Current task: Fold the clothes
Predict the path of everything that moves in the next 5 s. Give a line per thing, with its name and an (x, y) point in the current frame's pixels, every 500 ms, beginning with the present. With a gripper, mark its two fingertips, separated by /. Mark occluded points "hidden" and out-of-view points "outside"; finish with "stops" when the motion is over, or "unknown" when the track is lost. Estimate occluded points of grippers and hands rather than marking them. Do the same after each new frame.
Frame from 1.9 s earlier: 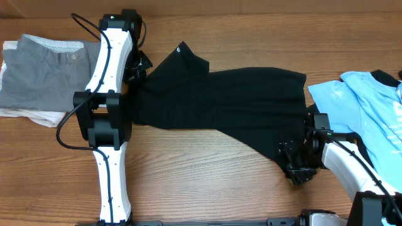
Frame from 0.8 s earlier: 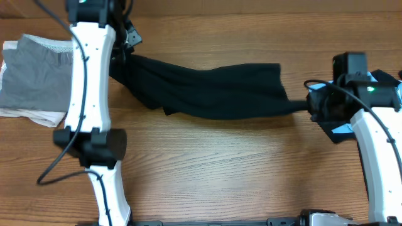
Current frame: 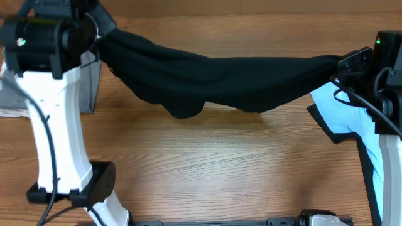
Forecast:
black t-shirt: (207, 78) (235, 81) stops
robot's left gripper: (91, 25)/(91, 25) (105, 54)/(132, 38) (143, 69)/(169, 61) (177, 81)/(201, 75) (175, 99)/(200, 94) (180, 109)/(200, 103) (180, 110)/(197, 106) (184, 109)/(201, 105) (184, 108)/(200, 105) (189, 106)/(196, 104) (186, 101)/(186, 101)
robot's right gripper: (342, 66)/(342, 66) (324, 67)/(324, 67) (324, 63)/(324, 63) (324, 60)/(325, 61) (326, 58)/(327, 60) (326, 60)/(326, 61) (326, 60)/(326, 61) (326, 58)/(327, 60) (326, 59)/(327, 61) stops

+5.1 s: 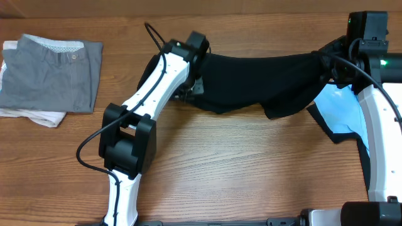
black t-shirt: (236, 80) (241, 77) (232, 81) (218, 87) (233, 57) (213, 11) (210, 51) (211, 70) (216, 74) (219, 77) (220, 78)
robot's left gripper: (185, 95)/(185, 95) (172, 63)/(172, 63) (112, 47)/(112, 47) (95, 20)/(95, 20) outside outside (122, 62)/(122, 62) (157, 85)/(158, 85) (150, 90)/(174, 86) (121, 98)/(150, 86) (144, 99)/(164, 86)
robot's right gripper: (328, 61)/(328, 61) (328, 61)/(328, 61) (347, 46)/(347, 46) (363, 18)/(363, 18) outside (327, 3)/(327, 3) (281, 74)/(281, 74) (306, 89)/(306, 89) (315, 91)/(316, 92) (307, 80)/(330, 103) (306, 80)/(330, 103)

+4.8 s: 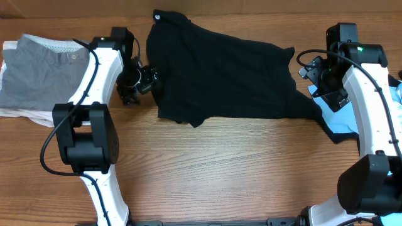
black t-shirt: (220, 78) (220, 78) (220, 78) (220, 78) (220, 78) (219, 78) (219, 78) (201, 83) (187, 87) stops
robot's left gripper: (139, 103)/(162, 89) (135, 93)/(152, 79) (134, 89)/(147, 77) (143, 91)/(155, 79) (146, 93)/(158, 82) (143, 96)/(155, 85) (148, 96)/(149, 95) (118, 101)/(118, 101) (80, 112)/(86, 110) (77, 91)/(105, 74) (123, 79)/(153, 69)
robot's right gripper: (307, 80)/(330, 103) (306, 80)/(329, 103) (306, 78)/(329, 101) (306, 77)/(329, 100) (306, 78)/(329, 101) (306, 78)/(329, 101) (305, 78)/(329, 101) (303, 81)/(326, 104) (294, 79)/(318, 101) (267, 39)/(291, 55) (258, 37)/(279, 51)

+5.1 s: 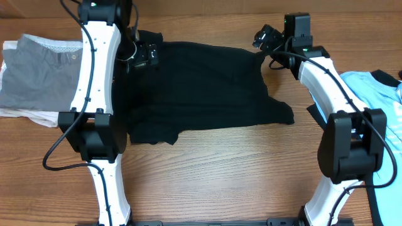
black t-shirt: (187, 87) (187, 87) (187, 87) (188, 87) (190, 87) (199, 86) (205, 85) stops
robot's left gripper: (125, 79)/(155, 69) (125, 79)/(156, 70) (125, 79)/(156, 69) (125, 77)/(156, 68) (125, 77)/(156, 68) (125, 77)/(156, 68) (133, 76)/(163, 69) (152, 80)/(183, 78) (124, 106)/(163, 98) (148, 134)/(176, 125) (147, 152)/(169, 139)
robot's right gripper: (256, 38)/(277, 50) (254, 51)/(269, 61) (253, 55)/(265, 64) (257, 58)/(262, 62) (270, 55)/(270, 55) (291, 38)/(305, 52) (292, 52)/(313, 71) (309, 58)/(334, 83) (304, 79)/(331, 103) (282, 104)/(305, 125) (281, 104)/(304, 124)

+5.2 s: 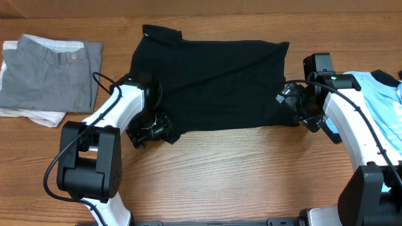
black t-shirt: (205, 85) (205, 85) (205, 85) (205, 85) (205, 86) (205, 87) (205, 87) (205, 87) (205, 94) (205, 104) (204, 114)
robot's left gripper: (144, 148)/(166, 135) (145, 138)/(166, 126) (135, 146)/(156, 134) (133, 139)/(153, 126) (137, 145)/(152, 135) (141, 143)/(151, 136) (143, 142)/(150, 137) (146, 141)/(149, 138) (144, 157)/(145, 157) (139, 167)/(139, 167) (131, 178)/(131, 178)
robot's right gripper: (282, 103)/(305, 123) (279, 108)/(301, 128) (280, 105)/(301, 126) (280, 104)/(301, 125) (284, 109)/(304, 129) (286, 110)/(304, 129) (287, 116)/(300, 132) (288, 121)/(296, 129) (298, 143)/(298, 143) (306, 148)/(306, 148) (307, 157)/(307, 157)

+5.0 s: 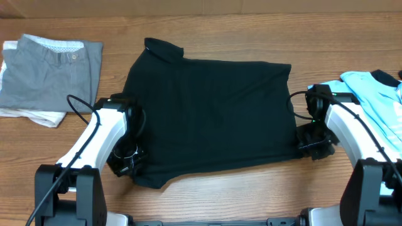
robot's left gripper: (131, 177)/(131, 177) (114, 182)/(143, 166) (117, 138)/(142, 124) (120, 82)/(149, 67) (123, 92)/(152, 78) (125, 94)/(154, 81) (126, 95)/(154, 81) (126, 95)/(154, 81) (126, 95)/(154, 81) (126, 93)/(155, 80) (129, 86)/(157, 74)
robot's right gripper: (306, 155)/(307, 157) (299, 135)/(316, 160) (292, 81)/(312, 103) (287, 40)/(310, 57) (283, 56)/(306, 69) (280, 61)/(300, 72) (278, 65)/(293, 73) (281, 66)/(289, 71) (288, 61)/(288, 61) (285, 55)/(308, 68) (277, 64)/(299, 77)

